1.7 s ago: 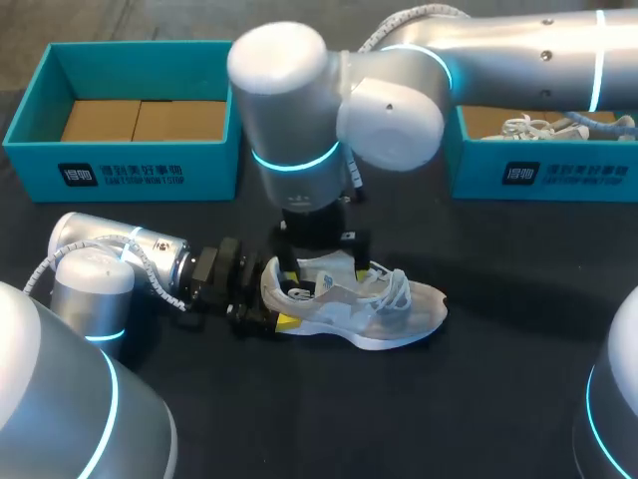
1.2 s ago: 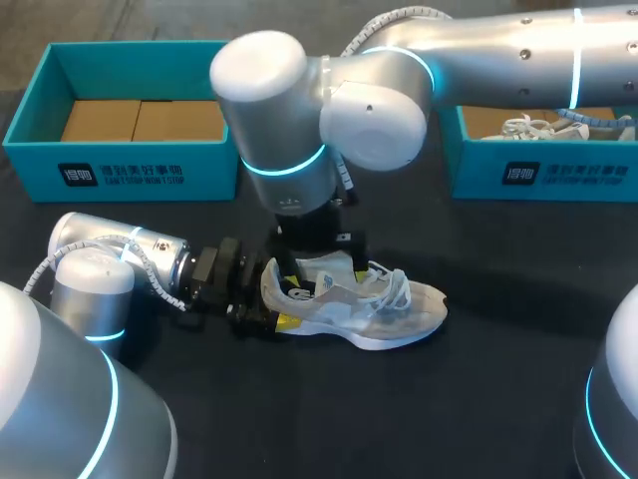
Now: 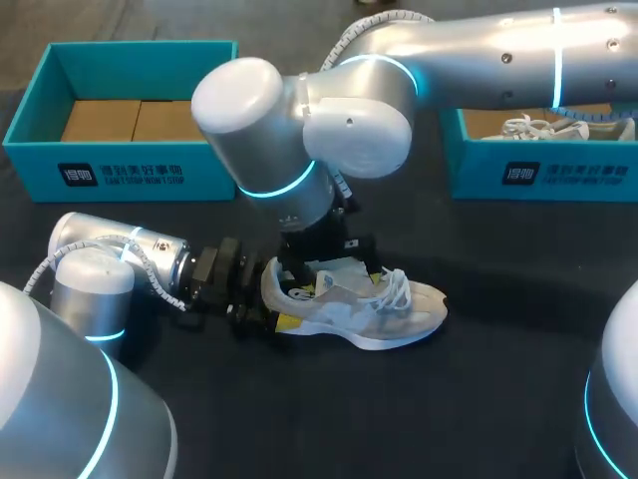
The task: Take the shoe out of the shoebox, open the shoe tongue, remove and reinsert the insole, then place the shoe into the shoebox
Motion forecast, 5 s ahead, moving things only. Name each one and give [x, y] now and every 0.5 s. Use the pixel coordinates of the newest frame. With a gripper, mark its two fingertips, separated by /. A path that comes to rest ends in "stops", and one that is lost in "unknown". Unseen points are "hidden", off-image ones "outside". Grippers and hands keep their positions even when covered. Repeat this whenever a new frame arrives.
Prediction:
robot's right gripper: [320, 289]/[372, 280] [334, 285]/[386, 275] [345, 278]/[392, 272] [357, 281]/[382, 280] [365, 280]/[369, 280] [374, 277]/[376, 278] [402, 280]/[404, 280] [424, 279]/[425, 280] [434, 286]/[435, 287] [432, 288]/[443, 294] [396, 260]/[445, 281]

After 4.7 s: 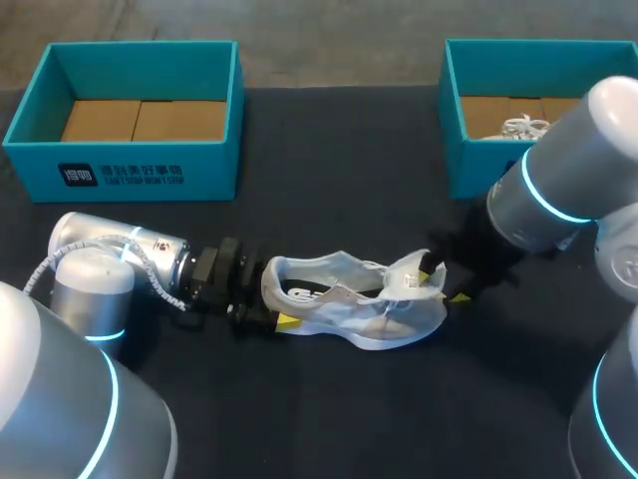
robot's right gripper: [423, 280]/[449, 295] [383, 250]/[435, 268] [370, 238]/[389, 241] [349, 230]/[349, 230] [333, 232]/[333, 232] [341, 233]/[341, 233] [314, 247]/[314, 247] [312, 264]/[312, 264] [316, 267]/[316, 267] [320, 275]/[320, 275] [335, 278]/[335, 278]

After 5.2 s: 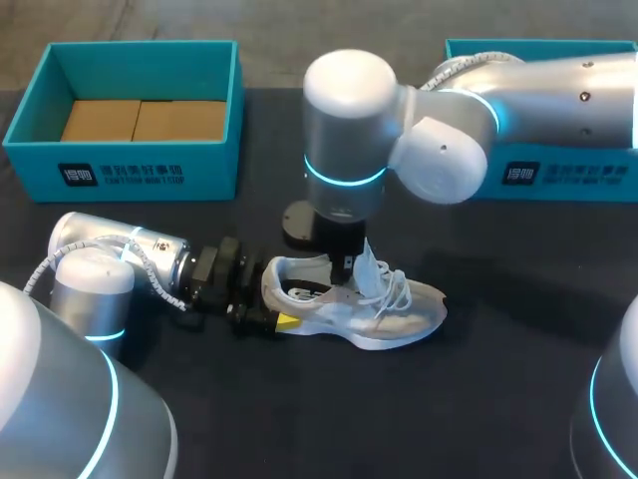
robot's right gripper: [340, 281]/[340, 281] [349, 288]/[349, 288] [353, 298]/[355, 285] [357, 305]/[360, 294] [356, 310]/[358, 301] [352, 311]/[352, 309] [348, 305]/[348, 303] [354, 297]/[355, 295] [361, 293]/[362, 291] [362, 290]/[362, 288] [358, 288]/[360, 275]

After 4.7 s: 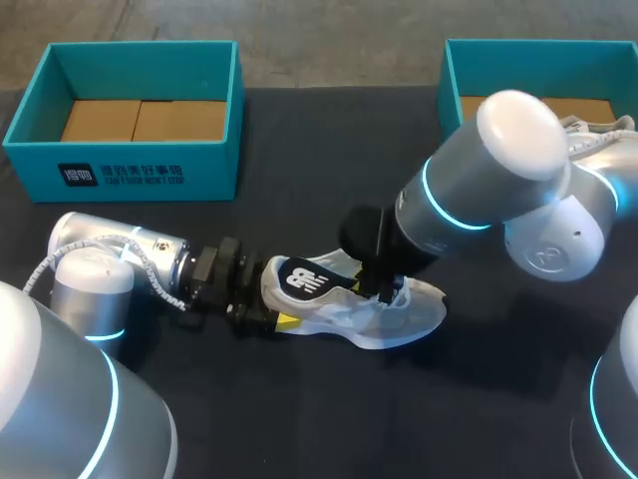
robot's right gripper: [359, 288]/[360, 281] [358, 285]/[359, 273] [343, 268]/[344, 258] [326, 275]/[329, 263] [316, 274]/[322, 261] [318, 278]/[322, 268] [318, 275]/[318, 274] [327, 267]/[327, 267] [331, 267]/[331, 263] [323, 266]/[324, 249] [323, 267]/[323, 255]

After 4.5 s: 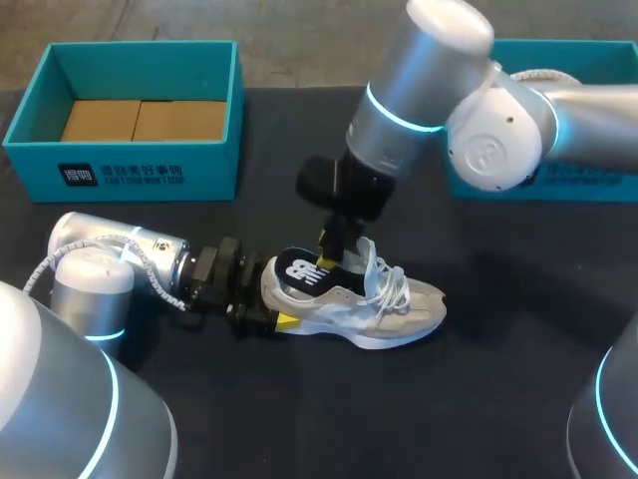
black insole: [347, 292] [347, 292] [347, 292] [347, 292] [346, 292] [346, 292] [341, 280] [340, 259] [341, 248] [351, 228] [365, 197]
robot's right gripper: [323, 266]/[324, 249] [323, 267]/[323, 255] [311, 268]/[311, 260] [310, 274]/[310, 266] [309, 279]/[308, 272] [306, 273]/[306, 272] [304, 253]/[303, 252] [312, 221]/[312, 219] [317, 201]/[316, 199] [315, 198]/[315, 197] [325, 140]/[324, 139]

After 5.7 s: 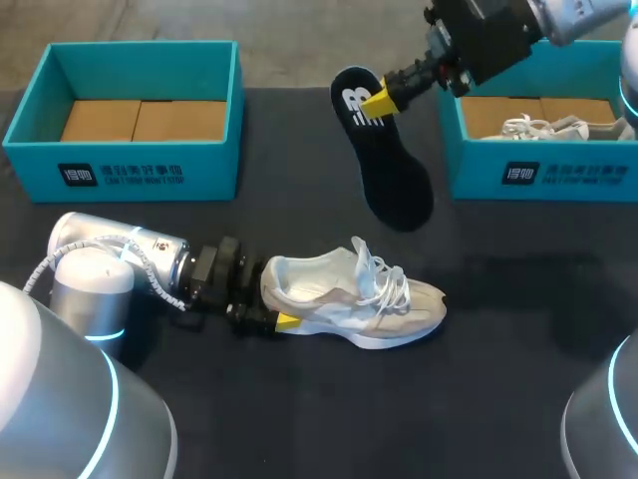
black insole: [386, 154] [401, 125] [421, 99] [459, 80] [471, 68] [484, 62] [496, 79] [504, 85] [524, 128] [518, 139] [508, 129]
robot's right gripper: [364, 110]/[364, 109] [368, 83]/[368, 83] [416, 34]/[416, 33] [452, 1]/[452, 1] outside outside outside outside outside [545, 16]/[544, 17] outside

